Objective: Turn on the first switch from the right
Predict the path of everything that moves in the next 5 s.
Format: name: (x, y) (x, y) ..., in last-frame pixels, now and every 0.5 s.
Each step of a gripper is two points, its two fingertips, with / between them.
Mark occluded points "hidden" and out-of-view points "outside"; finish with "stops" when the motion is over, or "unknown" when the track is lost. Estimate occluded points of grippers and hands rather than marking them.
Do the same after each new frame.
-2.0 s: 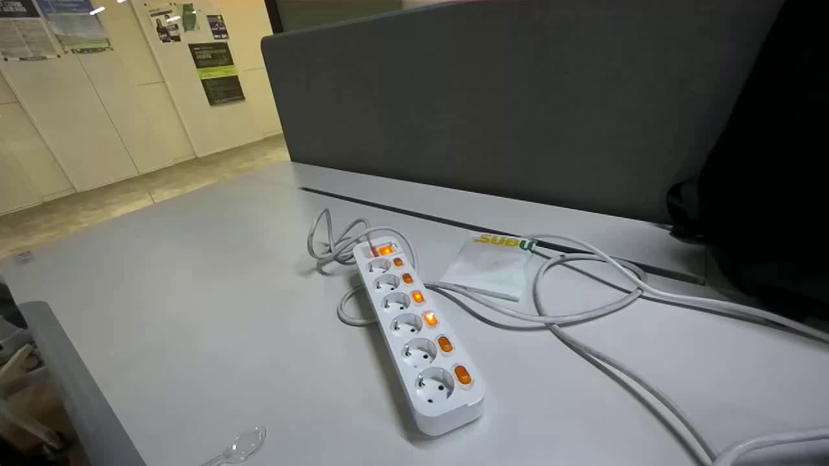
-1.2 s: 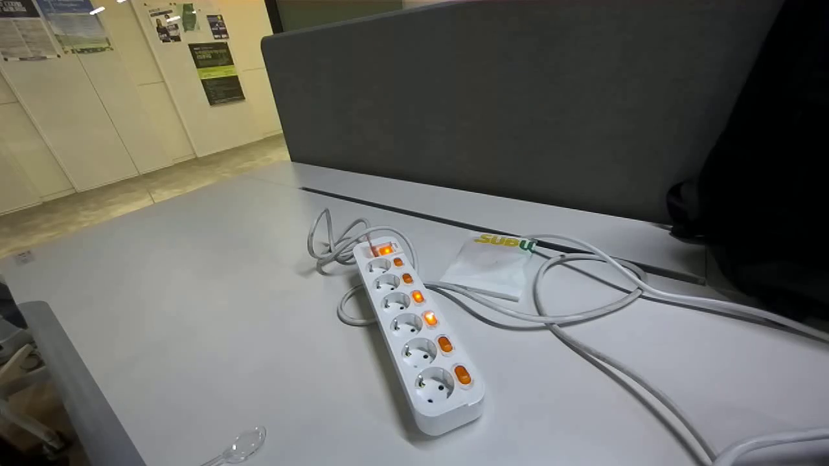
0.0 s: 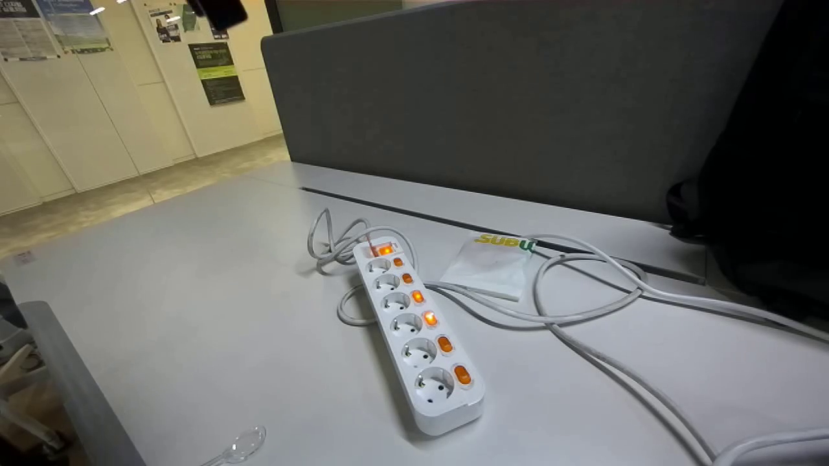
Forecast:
gripper: (233, 18)/(211, 6) (298, 135)/(298, 134) (318, 182)/(318, 181) (329, 182)/(329, 181) (406, 217)/(406, 217) (448, 273)/(448, 272) (442, 308)/(442, 307) (439, 313)/(439, 312) (437, 313)/(437, 312) (442, 325)/(442, 324) (482, 355)/(482, 354)

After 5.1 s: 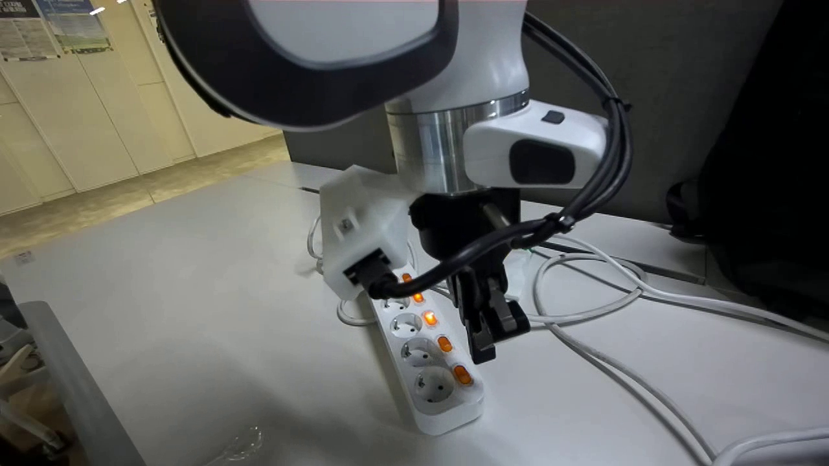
gripper: (484, 358)/(484, 358) (477, 382)/(476, 381) (460, 374)/(460, 374) (458, 370)/(458, 370) (469, 373)/(469, 372) (468, 367)/(467, 366) (466, 369)/(465, 369) (466, 371)/(465, 371) (460, 375)/(459, 374) (463, 379)/(463, 378) (464, 381)/(464, 380)

